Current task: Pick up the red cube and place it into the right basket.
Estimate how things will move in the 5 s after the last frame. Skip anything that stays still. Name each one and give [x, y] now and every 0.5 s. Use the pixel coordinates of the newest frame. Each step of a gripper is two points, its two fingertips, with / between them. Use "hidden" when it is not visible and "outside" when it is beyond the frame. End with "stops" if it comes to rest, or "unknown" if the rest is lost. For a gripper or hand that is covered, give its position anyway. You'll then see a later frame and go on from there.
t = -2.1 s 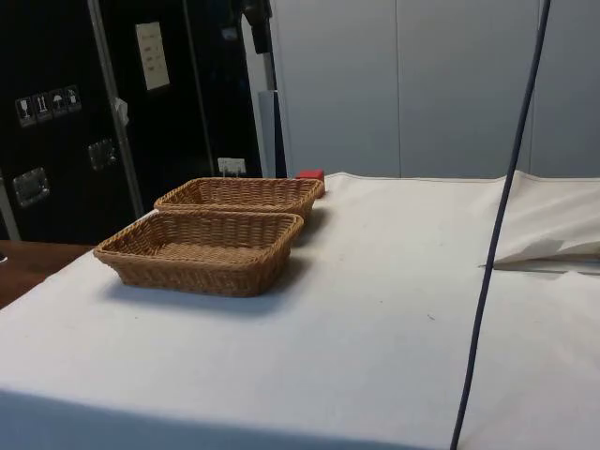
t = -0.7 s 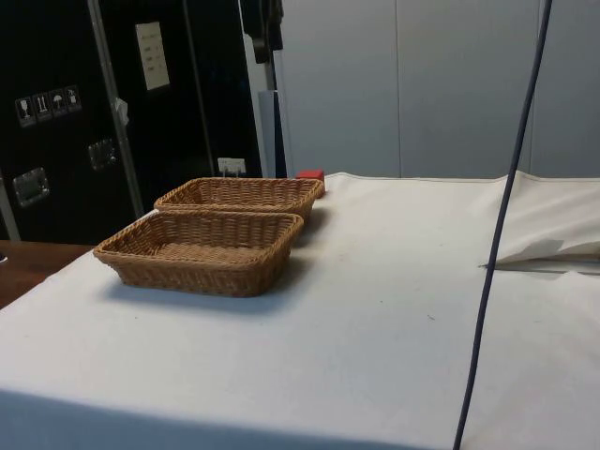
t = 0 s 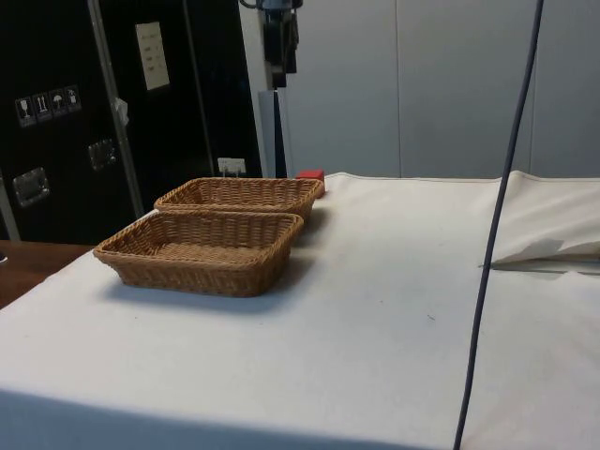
black two-finger robot gripper: [279, 86]/[291, 72] [290, 102]/[300, 89] [296, 119]/[307, 105] [299, 133]/[311, 119] [300, 141]/[311, 127] [301, 147]/[312, 133] [303, 155]/[313, 141] [303, 162]/[314, 151] [304, 167]/[315, 157] [306, 172]/[316, 162] [301, 173]/[312, 165]

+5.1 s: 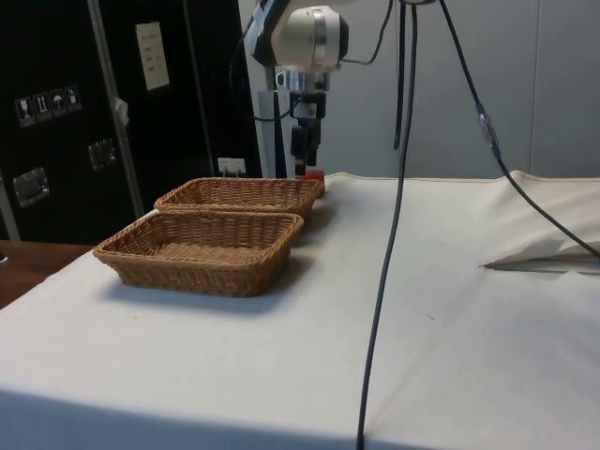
red cube: [310, 184] [310, 184] [310, 184] [309, 184] [307, 185] [305, 161] [301, 141] [289, 132] [278, 123] [263, 124] [249, 136]
black two-finger robot gripper: [300, 173]/[311, 165] [300, 177]/[311, 169] [301, 184]/[312, 175] [302, 186]/[312, 177] [304, 186]/[312, 178] [302, 164]/[310, 155] [298, 145]/[306, 134] [285, 136]/[295, 125] [273, 127]/[283, 115] [257, 128]/[269, 115] [242, 140]/[255, 127]

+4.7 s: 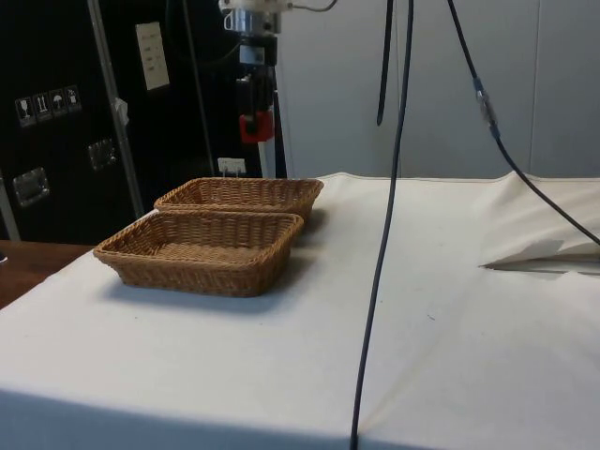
red cube: [256, 127] [244, 143] [242, 165] [238, 188] [236, 198] [236, 205] stops
black two-finger robot gripper: [250, 130]/[262, 117] [237, 147]/[250, 133] [235, 170]/[248, 156] [231, 192]/[246, 178] [229, 202]/[243, 189] [222, 203]/[246, 189] [221, 176]/[246, 163] [219, 150]/[246, 137] [214, 123]/[243, 111] [207, 100]/[236, 88] [202, 87]/[232, 76]

